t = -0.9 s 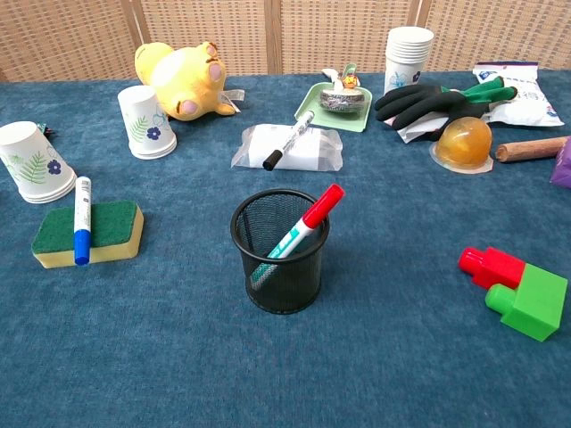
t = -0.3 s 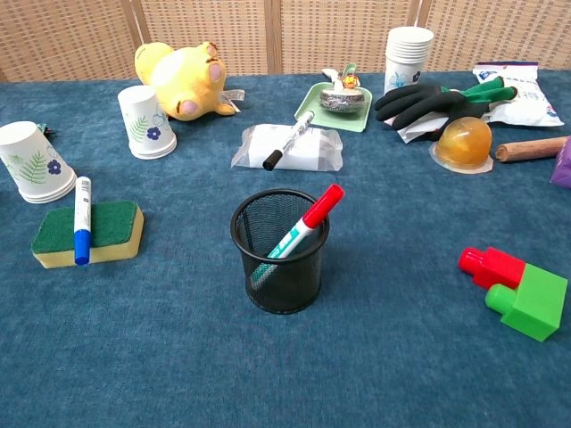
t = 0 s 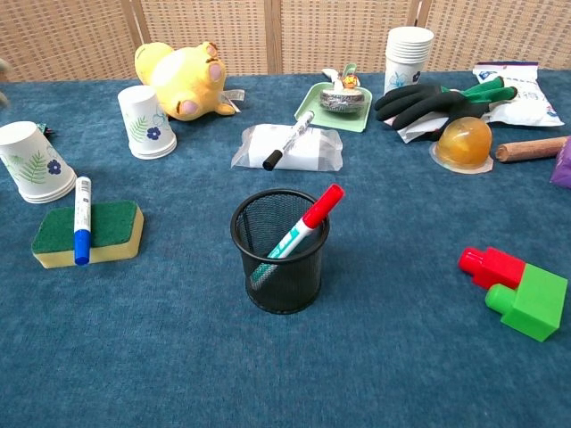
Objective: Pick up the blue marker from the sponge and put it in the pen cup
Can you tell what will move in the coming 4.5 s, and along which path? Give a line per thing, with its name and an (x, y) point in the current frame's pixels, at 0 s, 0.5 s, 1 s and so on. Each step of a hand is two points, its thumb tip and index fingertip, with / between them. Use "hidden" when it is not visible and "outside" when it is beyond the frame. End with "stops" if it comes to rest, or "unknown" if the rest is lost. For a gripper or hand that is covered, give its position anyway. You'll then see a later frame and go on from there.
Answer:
white marker with blue cap: (82, 221) (82, 221) (82, 221) (85, 219) (86, 219) (85, 202) (98, 131) (159, 94) (239, 146) (262, 223)
five-fingered robot hand: (0, 156)/(6, 104) (6, 197)/(56, 160) (48, 213)/(99, 181) (68, 225)/(116, 198) (77, 232)/(106, 214) (77, 218)/(93, 201) (101, 149)/(102, 122) (172, 119)/(166, 84) (247, 157)/(250, 120) (256, 186)/(270, 145)

